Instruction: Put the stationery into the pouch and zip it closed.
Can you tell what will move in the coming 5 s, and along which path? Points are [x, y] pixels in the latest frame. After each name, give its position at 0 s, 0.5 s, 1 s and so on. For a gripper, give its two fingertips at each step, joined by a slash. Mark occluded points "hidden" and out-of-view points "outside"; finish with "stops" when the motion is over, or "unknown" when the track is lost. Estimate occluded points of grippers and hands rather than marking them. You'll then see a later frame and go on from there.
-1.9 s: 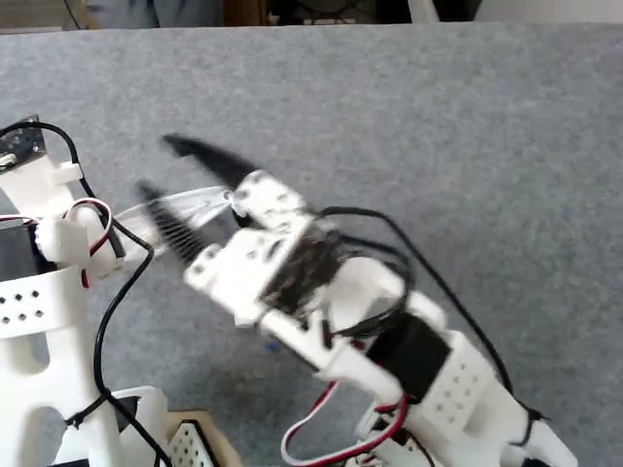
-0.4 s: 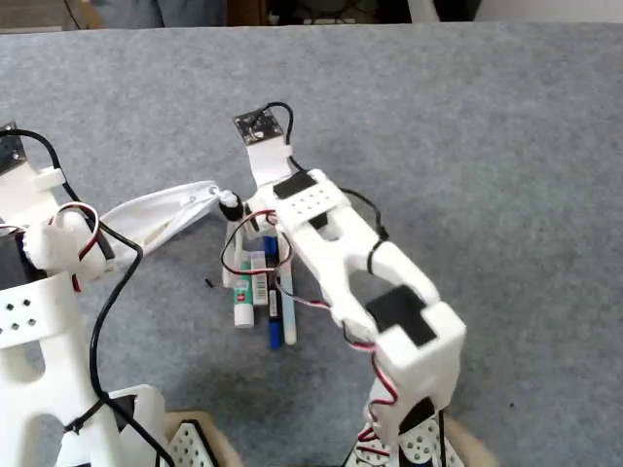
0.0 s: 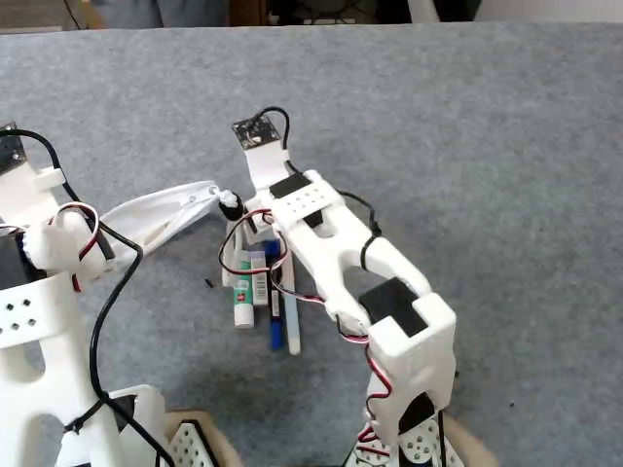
blue and black marker: [274, 285] [275, 286] [275, 273] [250, 229] [224, 185] [163, 168] [70, 188] [69, 196] [78, 204] [88, 212] [93, 217]
right gripper: [260, 247]/[286, 243] [263, 246]/[285, 242] [261, 236]/[276, 233] [222, 190]/[239, 180] [183, 143]/[202, 126] [106, 137]/[119, 108] [0, 186]/[0, 139] [2, 195]/[6, 152] [10, 189]/[25, 136] [19, 184]/[44, 121] [24, 180]/[56, 109]

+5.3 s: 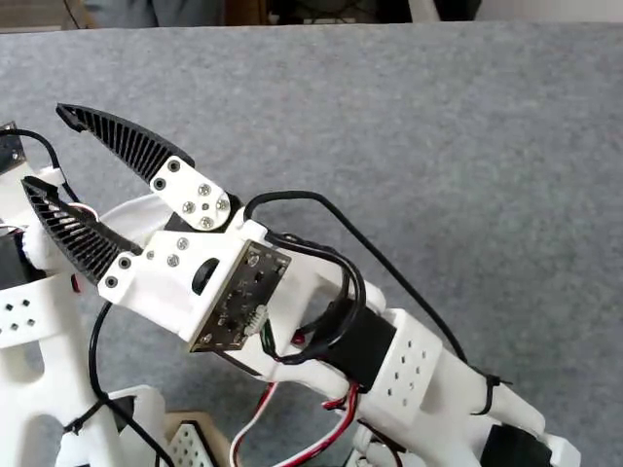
pastel pink and blue pen: hidden [290, 298] [290, 298] [290, 298] [290, 298] [290, 297] [291, 295] [292, 292] [294, 272] [274, 211] [198, 189]
right gripper: [23, 179]/[57, 106] [183, 149]/[218, 93] [295, 245]/[328, 220] [283, 249]/[318, 230] [271, 252]/[307, 241] [262, 255]/[298, 249] [265, 253]/[295, 248] [268, 251]/[291, 246] [275, 232]/[292, 227] [257, 167]/[278, 161] [172, 147]/[200, 134]

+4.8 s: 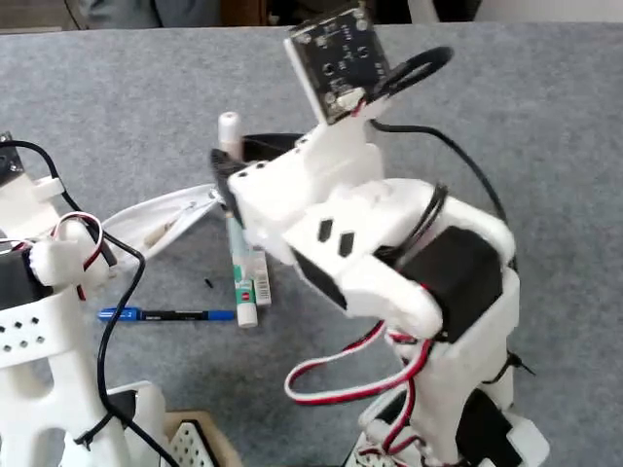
pastel pink and blue pen: [235, 198] [142, 174] [141, 174] [139, 173] hidden hidden hidden hidden hidden hidden hidden
lilac eraser with barcode: [261, 278] [261, 278] [261, 278] [261, 278] [261, 278] [261, 278] [261, 278] [261, 278] [259, 281] [261, 285] [274, 280]
right gripper: [213, 153]/[240, 142] [111, 139]/[140, 122] [111, 139]/[138, 122] [110, 139]/[135, 122] [140, 151]/[167, 122] [261, 168]/[296, 151] [277, 238]/[313, 228] [252, 264]/[287, 256] [239, 272]/[273, 266] [242, 275]/[273, 269] [263, 268]/[285, 264]

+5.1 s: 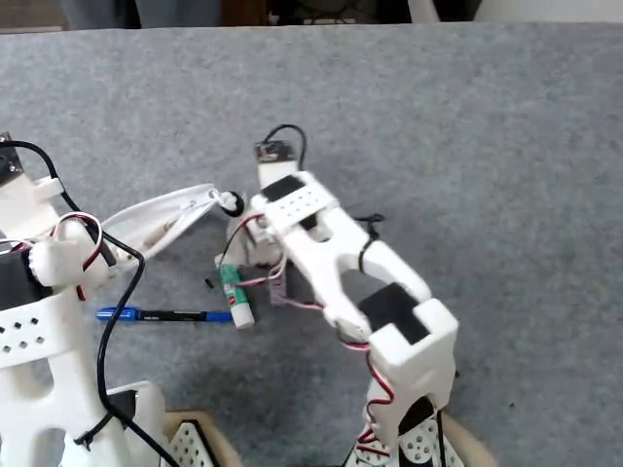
white mesh zipper pouch: [152, 229] [152, 229] [151, 229] [149, 229] [148, 230] [148, 230] [148, 230] [148, 230] [148, 226] [143, 227] [129, 232]
lilac eraser with barcode: [277, 278] [253, 210] [223, 176] [183, 193] [147, 210] [123, 221] [120, 225] [118, 225] hidden hidden hidden
left gripper: [98, 272]/[106, 269] [98, 272]/[106, 269] [97, 273]/[105, 269] [94, 273]/[102, 269] [92, 273]/[99, 270] [92, 273]/[99, 270] [92, 273]/[99, 270] [92, 273]/[99, 270] [92, 273]/[100, 269] [88, 272]/[96, 269] [69, 275]/[77, 270]
right gripper: [268, 266]/[288, 263] [229, 197]/[258, 184] [191, 164]/[223, 144] [156, 186]/[181, 162] [128, 202]/[149, 174] [131, 196]/[159, 161] [147, 230]/[159, 213] [142, 246]/[148, 235] [133, 225]/[138, 216] [185, 220]/[192, 210] [239, 273]/[245, 263]

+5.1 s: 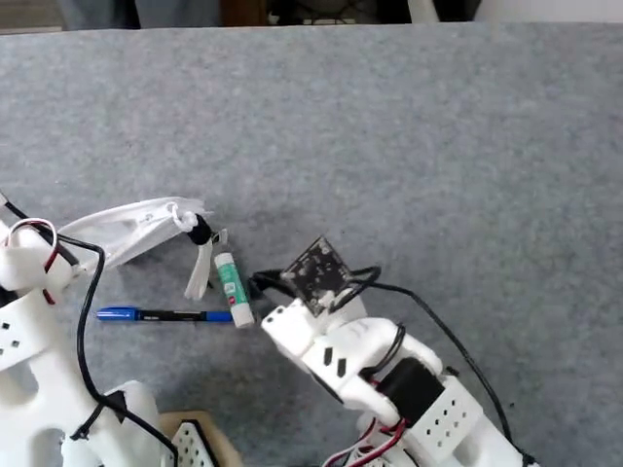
white mesh zipper pouch: [126, 233] [122, 233] [118, 231] [111, 227] [107, 225] [106, 225] [125, 227] [143, 230] [184, 246] [160, 228] [146, 218]
blue and black marker: [164, 315] [164, 315] [167, 310] [177, 295] [188, 292] [201, 304] [241, 276] [281, 248] [297, 237] [293, 280] [237, 329]
green and white glue stick: [234, 290] [234, 290] [234, 290] hidden hidden hidden hidden [252, 286] stops
left gripper: [64, 275]/[72, 270] [62, 275]/[69, 270] [60, 275]/[68, 270] [58, 275]/[66, 270] [57, 276]/[65, 271] [56, 276]/[64, 271] [75, 272]/[83, 268] [94, 268]/[102, 264] [126, 270]/[134, 266] [97, 263]/[105, 259] [85, 257]/[93, 254]
right gripper: [249, 286]/[254, 276] [222, 322]/[237, 299] [204, 331]/[219, 304] [214, 319]/[227, 298] [226, 317]/[236, 301] [239, 332]/[248, 319] [278, 311]/[290, 298] [316, 290]/[331, 276] [330, 283]/[346, 269] [329, 325]/[344, 308] [297, 362]/[309, 342]

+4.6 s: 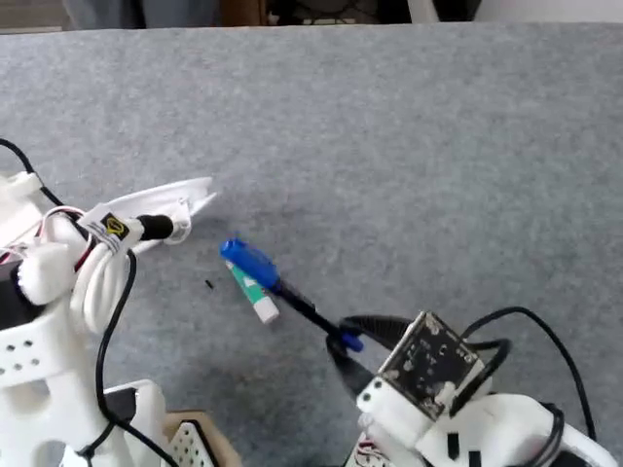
white mesh zipper pouch: [144, 219] [146, 218] [144, 218] [154, 222] [156, 223] [156, 223] [156, 223] [156, 223] [158, 223] [165, 225] [165, 227]
blue and black marker: [291, 295] [224, 338] [181, 305] [242, 222] [246, 242] [217, 270] [208, 241] [211, 251] [208, 253] [164, 184] [163, 157]
lilac eraser with barcode: hidden hidden hidden [144, 233] [144, 233] [144, 233] [144, 233] [144, 233] [147, 233] [156, 235] [159, 236]
left gripper: [82, 260]/[90, 256] [86, 257]/[93, 253] [84, 257]/[92, 253] [99, 261]/[107, 257] [102, 262]/[110, 258] [102, 262]/[110, 258] [102, 262]/[110, 258] [102, 262]/[110, 258] [105, 262]/[113, 258] [114, 262]/[122, 258] [116, 263]/[124, 259]
right gripper: [329, 339]/[344, 321] [289, 368]/[301, 347] [241, 335]/[251, 315] [284, 268]/[298, 254] [286, 280]/[299, 265] [259, 304]/[271, 288] [250, 283]/[264, 267] [258, 295]/[271, 278] [244, 291]/[256, 274] [183, 228]/[201, 210] [165, 206]/[185, 188]

